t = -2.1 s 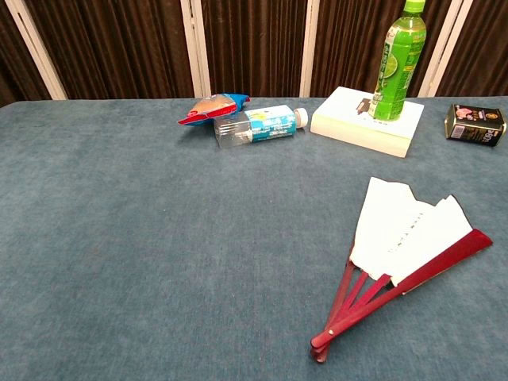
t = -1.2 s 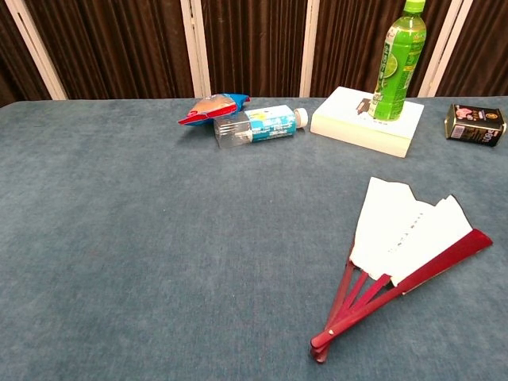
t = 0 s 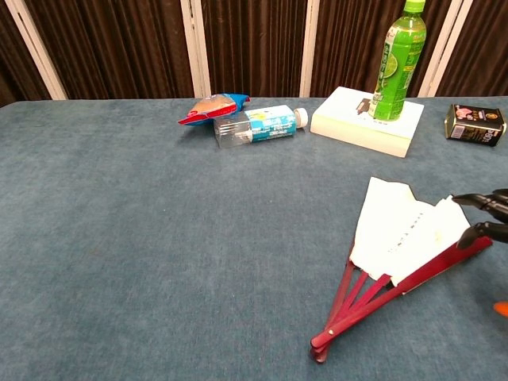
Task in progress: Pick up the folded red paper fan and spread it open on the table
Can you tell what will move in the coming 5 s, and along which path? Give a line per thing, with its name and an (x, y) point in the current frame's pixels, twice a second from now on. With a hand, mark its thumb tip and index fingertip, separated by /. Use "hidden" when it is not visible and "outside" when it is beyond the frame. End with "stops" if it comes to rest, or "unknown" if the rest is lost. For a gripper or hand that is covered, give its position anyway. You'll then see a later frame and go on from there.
red and white folding paper fan: (402, 248) (402, 248) (402, 248) (400, 248) (395, 245) (393, 240) (399, 233) (414, 199) (377, 143) (308, 105) (247, 75)
right robot hand: (494, 306)/(460, 247) (466, 301)/(439, 251) (441, 292)/(424, 255) (422, 284)/(416, 259) (415, 271)/(418, 254) (416, 265)/(418, 248) (425, 240)/(430, 227) (437, 193)/(445, 177) (391, 120)/(416, 98) (334, 64)/(358, 36) (268, 28)/(290, 7)

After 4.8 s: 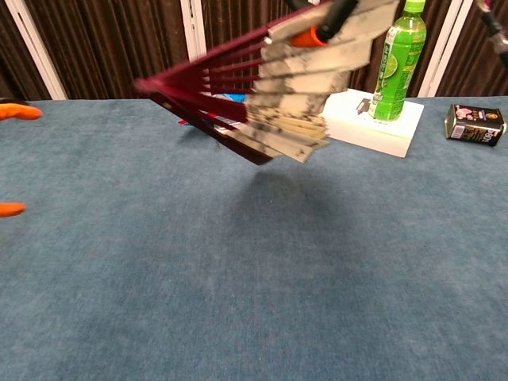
red and white folding paper fan: (271, 84) (211, 60) (182, 64) (185, 65) (206, 64) (229, 64) (266, 73) (300, 86) (318, 94) (325, 106) (321, 121)
left robot hand: (24, 207)/(40, 113) (104, 200)/(111, 120) (146, 185)/(146, 118) (171, 163)/(163, 130) (172, 156)/(160, 134) (158, 141)/(148, 123) (164, 133)/(156, 122) (181, 139)/(175, 130) (188, 144)/(182, 134) (194, 147)/(187, 137) (190, 148)/(185, 139)
right robot hand: (291, 41)/(314, 11) (235, 7)/(254, 0) (210, 6)/(229, 0) (214, 6)/(233, 0) (242, 10)/(262, 0) (296, 10)/(316, 0) (355, 21)/(378, 1) (403, 36)/(431, 11) (434, 51)/(460, 27) (452, 71)/(472, 50) (491, 101)/(452, 36)

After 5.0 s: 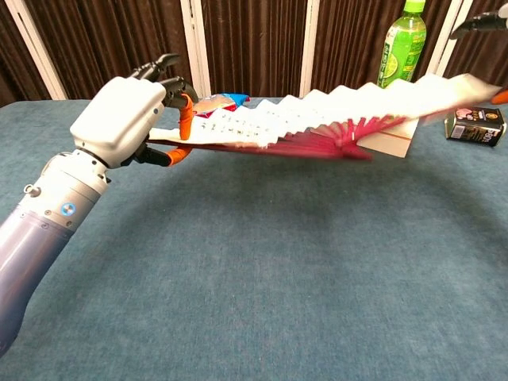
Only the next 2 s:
red and white folding paper fan: (321, 121) (298, 153) (298, 161) stops
left robot hand: (190, 148)/(185, 139) (179, 171)/(192, 142) (156, 200)/(192, 136) (112, 210)/(156, 146) (12, 199)/(52, 118)

